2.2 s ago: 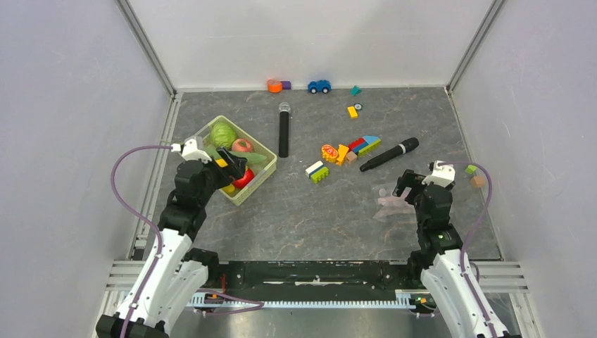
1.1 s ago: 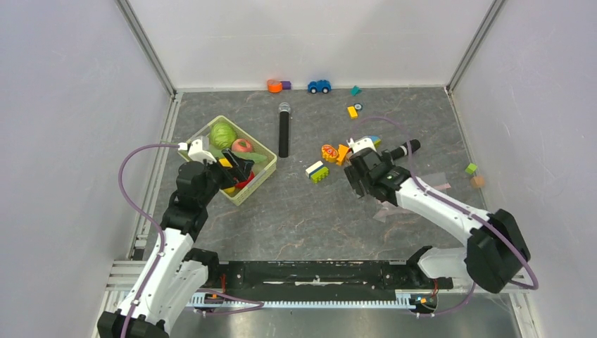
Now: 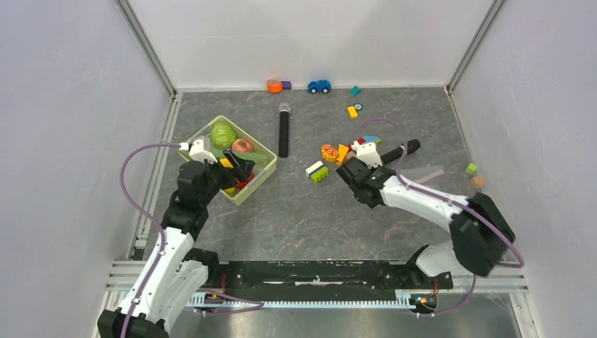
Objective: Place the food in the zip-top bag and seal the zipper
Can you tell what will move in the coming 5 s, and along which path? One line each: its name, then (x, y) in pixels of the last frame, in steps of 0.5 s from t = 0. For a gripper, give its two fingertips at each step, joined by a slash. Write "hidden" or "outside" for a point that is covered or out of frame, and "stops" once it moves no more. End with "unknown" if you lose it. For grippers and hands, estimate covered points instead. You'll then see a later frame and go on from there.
clear zip-top bag with pink dots: (407, 189) (360, 192) (326, 195) (321, 204) (320, 213) (322, 216) (323, 220) (320, 212) stops
all-black microphone: (391, 155) (387, 150) (383, 146) (384, 147) (386, 148) (389, 152) stops
robot's left gripper: (232, 168)/(252, 162) (235, 166)/(254, 162) (256, 168)/(271, 173) (275, 185)/(281, 210) (289, 179)/(298, 198) (312, 197)/(313, 218) (319, 213)/(319, 213) (316, 194)/(316, 194) (311, 195)/(311, 195) stops
robot's right gripper: (387, 183)/(387, 183) (353, 169)/(353, 169) (323, 179)/(323, 179) (317, 192)/(317, 192) (316, 205)/(316, 205) (319, 204)/(319, 204) (321, 204)/(321, 202) (341, 192)/(361, 182) (350, 194)/(368, 201) (342, 198)/(351, 211) (333, 196)/(336, 203)

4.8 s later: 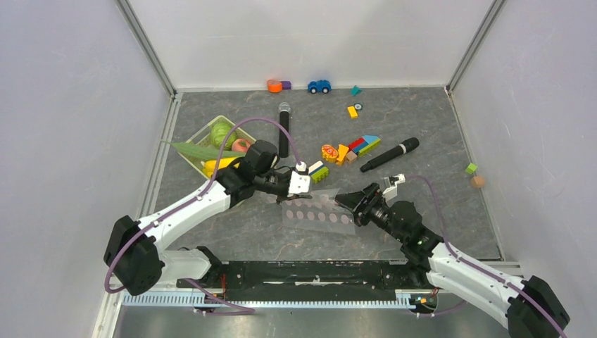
clear zip-top bag with pink dots: (319, 212) (316, 215) (301, 223) (298, 226) (300, 233) (301, 234) (302, 235) (304, 233) (308, 232) (309, 235) (308, 238)
robot's left gripper: (312, 197)/(312, 197) (313, 200)/(313, 200) (316, 198)/(309, 226) (301, 183)/(312, 205) (292, 219)/(305, 228) (286, 230)/(301, 234) (286, 229)/(301, 233) (287, 224)/(303, 229) (296, 180)/(309, 198) (305, 197)/(313, 215) (314, 210)/(314, 210)
robot's right gripper: (333, 197)/(337, 206) (335, 194)/(337, 198) (335, 181)/(335, 181) (326, 196)/(346, 187) (332, 205)/(353, 198) (321, 201)/(336, 190) (314, 200)/(321, 192) (318, 197)/(318, 197) (324, 194)/(324, 194) (327, 208)/(327, 208) (328, 213)/(327, 195)

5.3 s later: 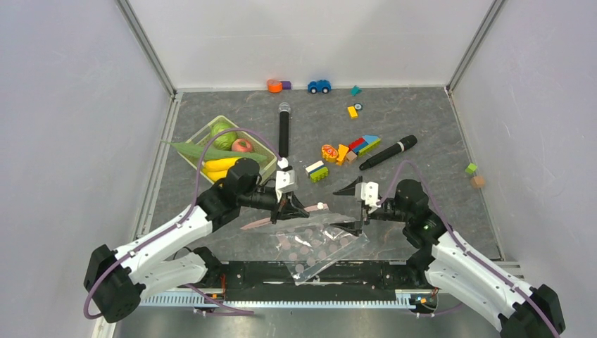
clear zip-top bag with pink dots: (308, 239) (308, 238) (310, 216) (318, 202) (325, 198) (325, 196) (321, 195) (321, 196) (324, 200) (327, 202) (328, 203)
robot's left gripper: (309, 215)/(309, 215) (308, 213)/(308, 213) (305, 180)/(305, 180) (311, 167)/(311, 167) (313, 166)/(313, 166) (315, 166)/(315, 166) (316, 168)/(317, 168) (299, 169)/(327, 172) (307, 189)/(332, 197) stops
robot's right gripper: (330, 224)/(332, 194) (326, 222)/(327, 198) (333, 192)/(348, 169) (322, 200)/(333, 184) (311, 209)/(324, 195) (310, 209)/(327, 199) (317, 202)/(319, 200) (321, 202)/(321, 202) (331, 199)/(331, 199) stops

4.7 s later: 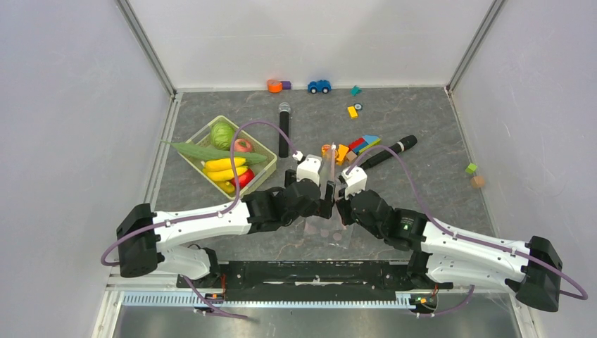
clear zip-top bag with pink dots: (328, 203) (328, 203) (329, 198) (329, 194) (329, 193) (335, 197) (337, 193) (339, 190) (342, 179) (348, 181) (357, 187)
robot's left gripper: (307, 192)/(333, 200) (305, 190)/(331, 197) (299, 195)/(325, 202) (296, 191)/(322, 197) (297, 182)/(321, 184) (313, 180)/(313, 180) (328, 183)/(328, 183) (335, 184)/(335, 184) (331, 169)/(331, 169) (313, 164)/(316, 164) (328, 182)/(352, 195)
robot's right gripper: (335, 203)/(335, 203) (329, 204)/(329, 204) (332, 202)/(332, 202) (325, 204)/(325, 204) (329, 199)/(329, 199) (352, 191)/(352, 191) (343, 187)/(366, 179) (339, 180)/(361, 173) (364, 170)/(369, 169) (376, 171)/(376, 171) (373, 182)/(373, 182)

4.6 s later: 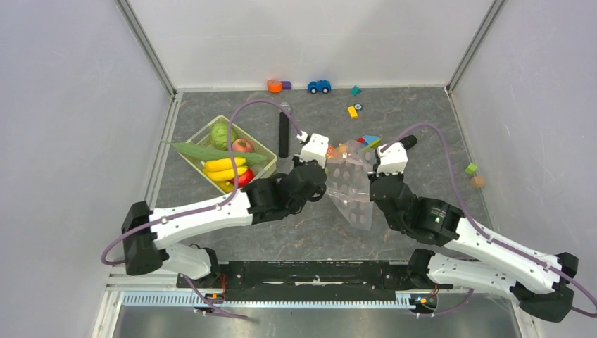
clear zip-top bag with pink dots: (350, 184) (360, 188) (369, 192) stops
yellow banana bunch: (225, 169) (225, 169) (225, 169) (225, 169) (225, 169) (225, 170) (227, 173) (228, 175) (229, 173) (240, 169) (268, 172)
robot's left gripper: (316, 167)/(321, 168) (331, 184)/(355, 197) (305, 175)/(330, 186) (229, 166)/(254, 154) (215, 175)/(233, 155) (215, 175)/(231, 156) (218, 170)/(226, 162) (220, 170)/(226, 163) (218, 166)/(224, 160) (225, 159)/(230, 155) (231, 167)/(253, 157)
robot's right gripper: (375, 173)/(375, 173) (374, 183)/(374, 183) (377, 181)/(377, 181) (371, 187)/(371, 187) stops

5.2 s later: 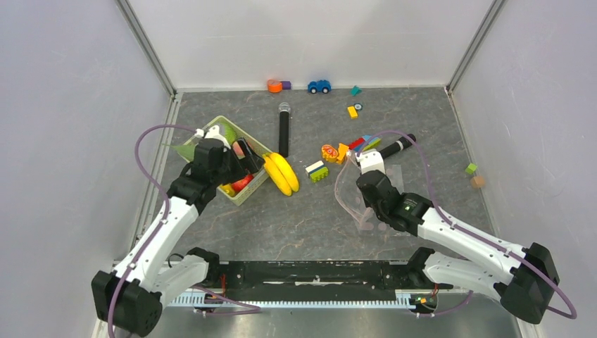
clear zip-top bag with pink dots: (369, 193) (369, 192) (368, 192) (368, 191) (368, 191) (368, 191) (367, 192) (364, 193) (360, 193) (355, 192) (359, 190)
yellow banana bunch: (281, 174) (281, 174) (281, 173) (281, 173) (280, 171) (278, 167) (296, 181) (317, 208) (328, 214) (335, 214) (337, 194)
robot's left gripper: (242, 170)/(263, 161) (262, 193)/(285, 191) (269, 188)/(288, 186) (273, 186)/(291, 184) (282, 181)/(287, 180) (278, 178)/(283, 178) (294, 193)/(298, 194) (310, 222)/(311, 225) (323, 227)/(325, 229) (327, 222)/(331, 223) (332, 200)/(337, 199)
robot's right gripper: (371, 187)/(371, 187) (370, 186)/(370, 186) (368, 184)/(368, 184) (369, 184)/(369, 184) (369, 184)/(369, 184) (369, 184)/(369, 184) (369, 184)/(369, 184) (364, 186)/(364, 186) (355, 187)/(355, 187) (347, 188)/(347, 188) (345, 191)/(345, 191)

